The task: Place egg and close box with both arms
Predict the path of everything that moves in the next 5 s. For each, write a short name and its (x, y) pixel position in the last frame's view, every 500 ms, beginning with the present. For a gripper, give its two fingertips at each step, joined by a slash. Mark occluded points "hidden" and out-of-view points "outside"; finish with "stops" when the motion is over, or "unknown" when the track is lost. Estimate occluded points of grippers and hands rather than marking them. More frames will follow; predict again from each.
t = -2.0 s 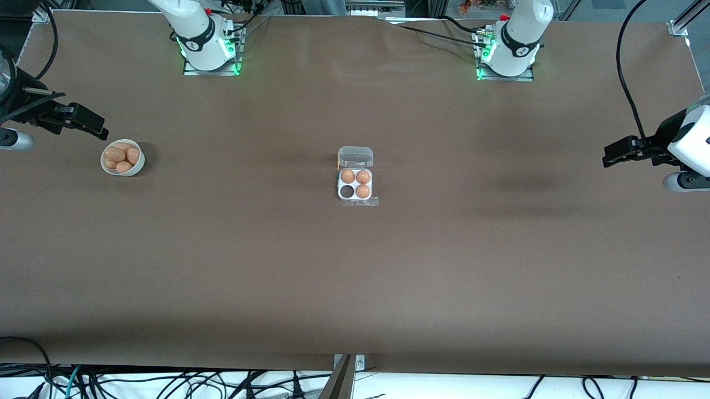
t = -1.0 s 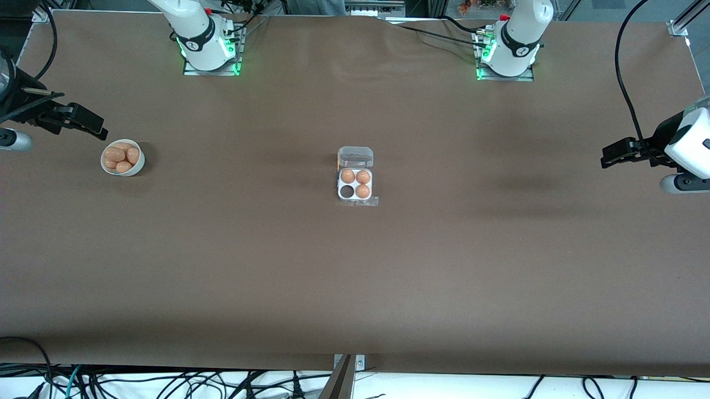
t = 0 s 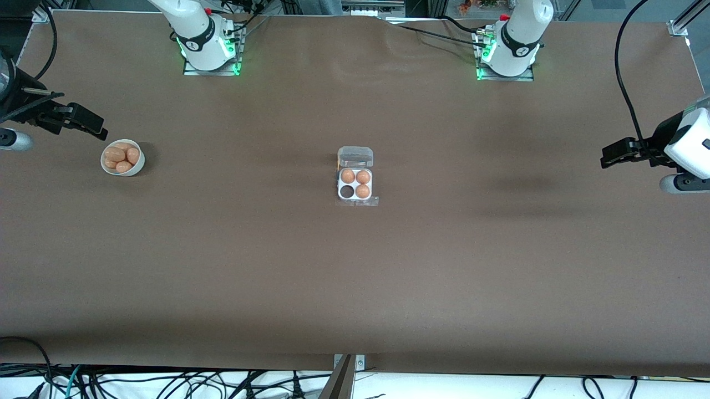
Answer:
robot's right gripper: (61, 131)/(103, 136) (61, 131)/(103, 136) (68, 152)/(106, 156) (74, 170)/(106, 171) (81, 169)/(111, 169) (92, 157)/(120, 155) (94, 155)/(121, 153) (102, 154)/(123, 152) (108, 153)/(123, 152) (109, 153)/(123, 152) (102, 156)/(116, 154)

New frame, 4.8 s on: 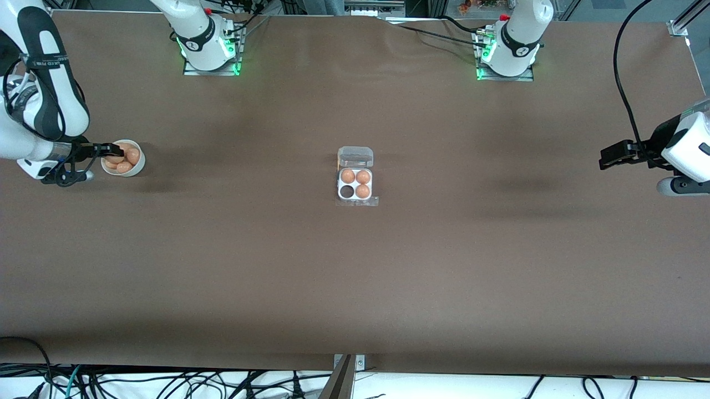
brown egg: (114, 156) (132, 168) (176, 178) (255, 181) (327, 181) (350, 184) (349, 186) (348, 188) stops
robot's left gripper: (603, 165)/(647, 163) (603, 165)/(647, 163) (603, 165)/(648, 163) (604, 165)/(649, 163) (605, 165)/(649, 163) (604, 165)/(649, 163) (604, 165)/(649, 163) (602, 165)/(647, 163) (586, 163)/(628, 163) (552, 158)/(593, 158) (529, 153)/(570, 154)
robot's right gripper: (107, 154)/(121, 153) (101, 162)/(117, 161) (166, 174)/(183, 175) (252, 175)/(268, 177) (310, 176)/(325, 178) (344, 177)/(359, 179) (343, 180)/(358, 182) (341, 181)/(356, 183) (331, 184)/(360, 188) (328, 190)/(357, 195) (304, 196)/(334, 203)

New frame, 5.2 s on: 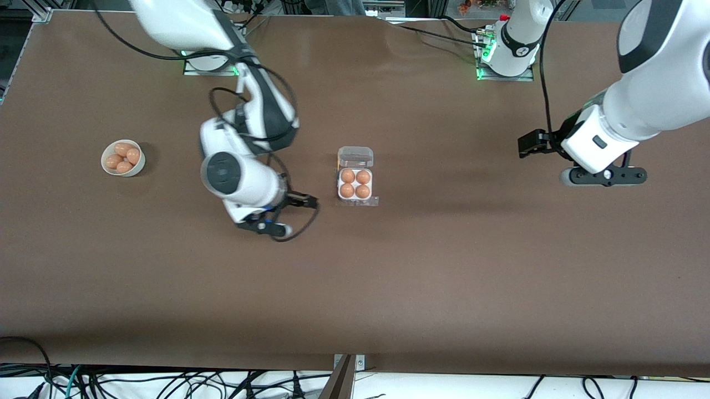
robot's left gripper: (522, 153)/(564, 153) (481, 142)/(523, 142) (445, 124)/(481, 125) (419, 111)/(440, 111) (388, 103)/(400, 103) (368, 113)/(374, 113) (358, 123)/(363, 123) (354, 140)/(358, 139) (365, 180)/(369, 179) (404, 196)/(422, 191) (467, 208)/(490, 201)
robot's right gripper: (281, 198)/(311, 204) (196, 191)/(227, 189) (83, 135)/(125, 134) (25, 102)/(76, 106) (40, 129)/(85, 133) (45, 134)/(89, 139) stops

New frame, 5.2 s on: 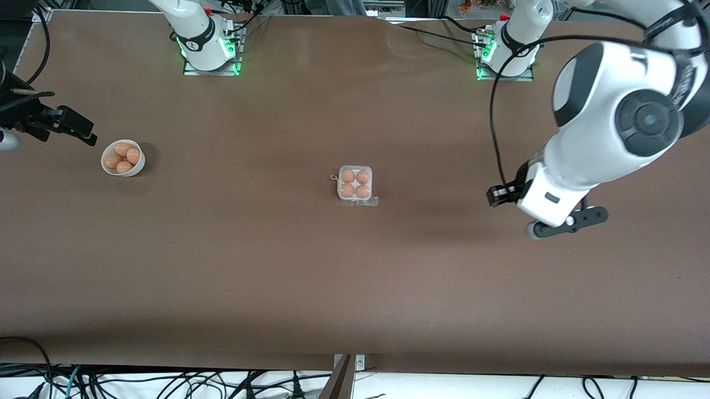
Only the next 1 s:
robot's left gripper: (495, 201)/(520, 195) (598, 176)/(644, 173) (597, 173)/(641, 172)

